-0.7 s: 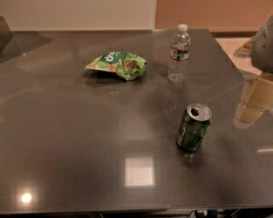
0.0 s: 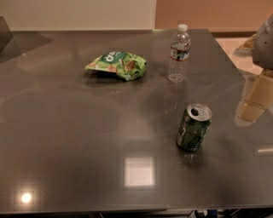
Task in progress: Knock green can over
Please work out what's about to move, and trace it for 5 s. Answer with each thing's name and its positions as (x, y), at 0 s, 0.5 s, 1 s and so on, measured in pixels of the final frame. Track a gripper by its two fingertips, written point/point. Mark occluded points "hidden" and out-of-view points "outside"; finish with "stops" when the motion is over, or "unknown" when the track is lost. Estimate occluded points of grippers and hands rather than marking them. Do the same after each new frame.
green soda can: (194, 127) (194, 127) (194, 127) (194, 127) (194, 127) (192, 124) (190, 118) (190, 112) (192, 110) (193, 111) (192, 114)
robot gripper: (241, 123)/(234, 53) (232, 135)/(222, 66) (224, 147)/(210, 79) (215, 153)/(200, 90) (204, 148)/(195, 97) (193, 133)/(191, 105) (190, 126)/(189, 99) (189, 120)/(187, 93) (192, 118)/(189, 90) (194, 119)/(190, 91) (192, 123)/(189, 95)

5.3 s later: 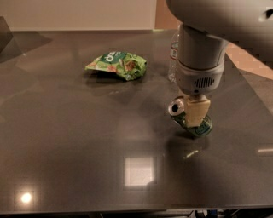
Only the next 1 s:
green soda can: (190, 117) (182, 122) (161, 129)
robot gripper: (191, 126)/(188, 97) (192, 135)/(186, 98) (198, 149)/(184, 87)

